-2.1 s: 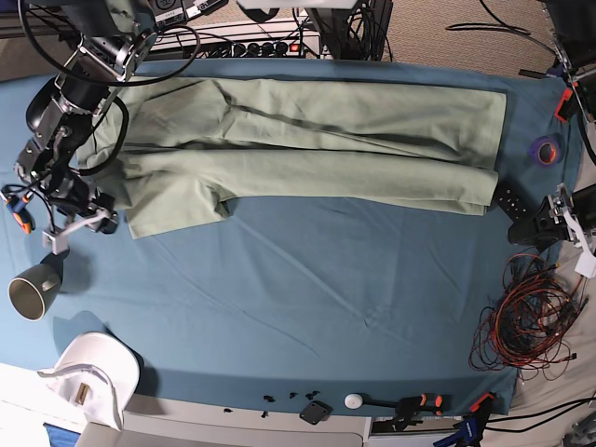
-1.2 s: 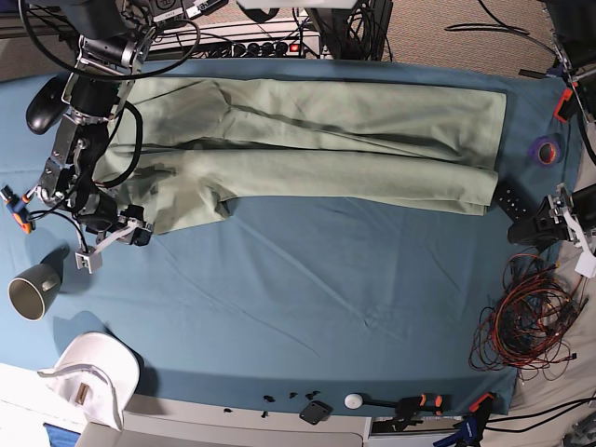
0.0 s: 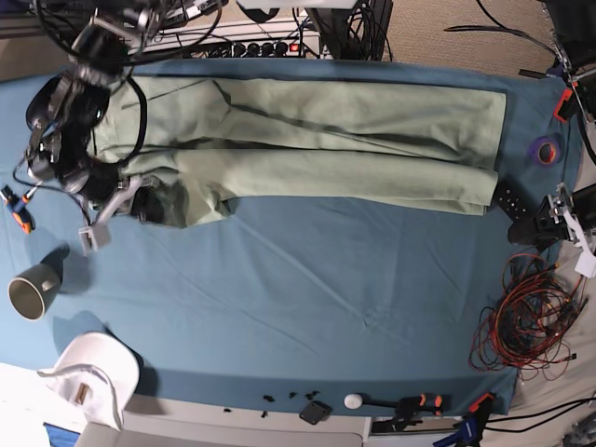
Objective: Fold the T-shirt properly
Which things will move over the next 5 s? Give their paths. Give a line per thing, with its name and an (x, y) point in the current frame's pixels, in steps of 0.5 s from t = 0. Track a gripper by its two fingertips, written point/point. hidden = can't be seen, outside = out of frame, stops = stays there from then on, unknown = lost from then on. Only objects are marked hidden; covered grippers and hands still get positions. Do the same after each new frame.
robot's left gripper: (524, 247)/(516, 246) (524, 247)/(516, 246) (524, 247)/(516, 246) (529, 238)/(518, 237) (528, 176)/(516, 176) (496, 176)/(485, 176) (485, 179)/(473, 178) (477, 189)/(465, 187) (465, 183)/(462, 183) (468, 186)/(467, 185) (463, 193)/(461, 191)
robot's right gripper: (163, 210)/(162, 210) (174, 130)/(173, 131) (188, 101)/(186, 102) (197, 101)/(179, 111) (176, 156)/(157, 163) stops

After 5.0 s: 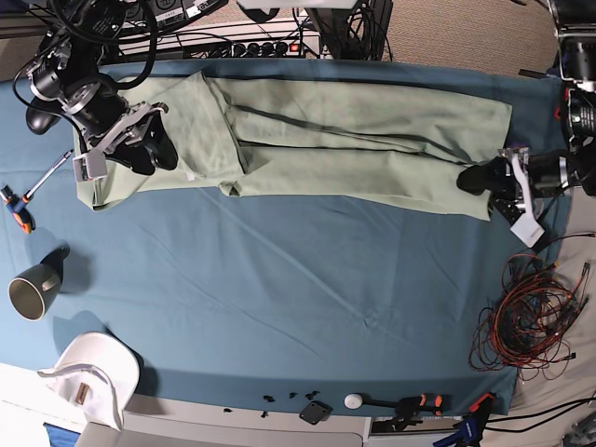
light green T-shirt: (291, 141) (259, 139) (230, 138) (226, 138) stops
robot's left gripper: (463, 193)/(461, 191) (385, 174)/(382, 170) (277, 182)/(274, 178) (270, 173)/(267, 169) (252, 168)/(249, 165) (253, 173)/(239, 147) (283, 181)/(282, 181) (350, 182)/(350, 182) (355, 182)/(355, 182) (330, 164)/(330, 164) (313, 161)/(313, 161)
robot's right gripper: (178, 155)/(158, 162) (167, 156)/(146, 162) (163, 153)/(141, 158) (162, 155)/(141, 160) stops

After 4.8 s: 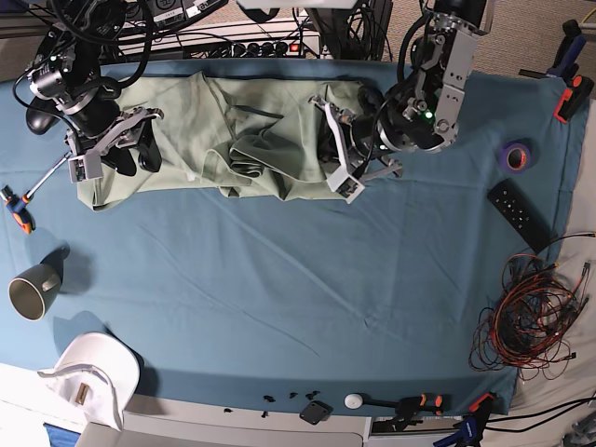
robot's left gripper: (316, 160)/(316, 160) (320, 165)/(320, 165) (296, 148)/(296, 148) (266, 126)/(266, 126) (294, 162)/(294, 162) (253, 167)/(253, 167) (216, 193)/(216, 192) (237, 167)/(237, 167) (236, 122)/(236, 122) (240, 135)/(233, 120) (315, 169)/(304, 153)
robot's right gripper: (161, 158)/(140, 163) (161, 158)/(140, 163) (161, 158)/(140, 163) (161, 158)/(140, 163) (161, 160)/(140, 165) (161, 160)/(140, 165) (161, 160)/(139, 165) (161, 160)/(139, 165) (161, 160)/(139, 165) (123, 156)/(100, 160) (83, 164)/(63, 163)

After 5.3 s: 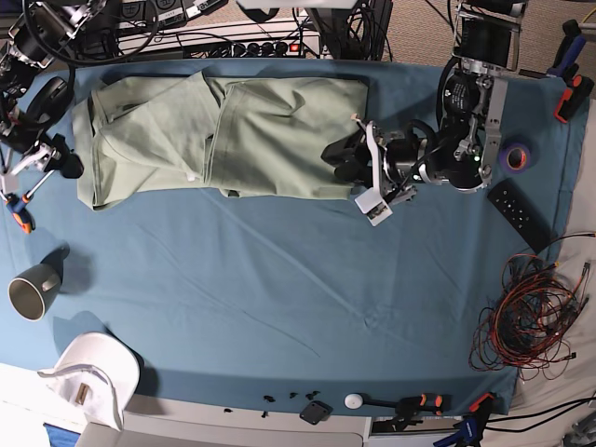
light green T-shirt: (222, 137) (222, 137) (222, 137) (222, 137) (222, 137) (222, 137) (222, 137) (231, 137) (243, 138) (253, 138) (262, 138)
robot's left gripper: (336, 177)/(325, 162) (334, 177)/(323, 162) (334, 177)/(323, 162) (334, 177)/(322, 162) (333, 178)/(322, 163) (333, 178)/(322, 164) (333, 178)/(322, 164) (333, 179)/(322, 164) (379, 213)/(365, 201) (424, 227)/(410, 218) (422, 205)/(408, 195)
robot's right gripper: (84, 167)/(74, 162) (93, 164)/(86, 156) (83, 176)/(74, 171) (110, 162)/(99, 159) (92, 156)/(81, 152) (107, 159)/(96, 155) (104, 159)/(101, 158) (115, 174)/(114, 173) (159, 153)/(157, 154) (232, 121)/(230, 123) (307, 113)/(305, 115)

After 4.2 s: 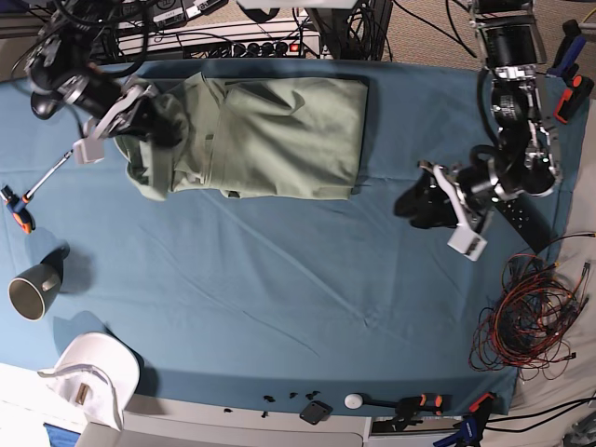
light green T-shirt: (248, 138) (257, 138) (266, 139) (275, 139) (280, 140) stops
robot's left gripper: (413, 227)/(399, 217) (424, 220)/(409, 211) (422, 204)/(408, 195) (422, 204)/(408, 195) (422, 204)/(408, 195) (426, 206)/(406, 193) (397, 187)/(387, 173) (313, 151)/(312, 150) (286, 136)/(285, 136) (358, 145)/(357, 144) (352, 140)/(347, 134)
robot's right gripper: (178, 134)/(176, 135) (277, 109)/(275, 110) (302, 134)/(299, 136) (306, 154)/(304, 155) (329, 155)/(327, 157) (360, 148)/(342, 164) (288, 179)/(280, 184) (178, 186)/(177, 186) (178, 186)/(178, 186) (178, 186)/(178, 186) (160, 181)/(140, 185)

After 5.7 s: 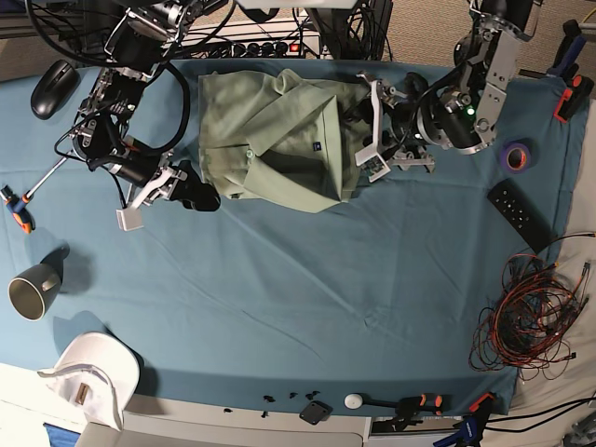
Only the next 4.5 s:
robot's left gripper: (363, 146)/(345, 122) (399, 156)/(379, 135) (402, 141)/(382, 120) (398, 137)/(378, 116) (384, 119)/(360, 94) (365, 104)/(342, 79) (367, 107)/(345, 86) (355, 110)/(354, 108) (364, 148)/(362, 147) (346, 198)/(344, 196)
robot's right gripper: (220, 197)/(211, 197) (216, 198)/(215, 198) (228, 186)/(218, 186) (231, 177)/(228, 177) (231, 177)/(228, 177) (231, 177)/(228, 177) (231, 177)/(228, 177) (231, 178)/(229, 178) (225, 156)/(223, 156) (227, 111)/(224, 112)

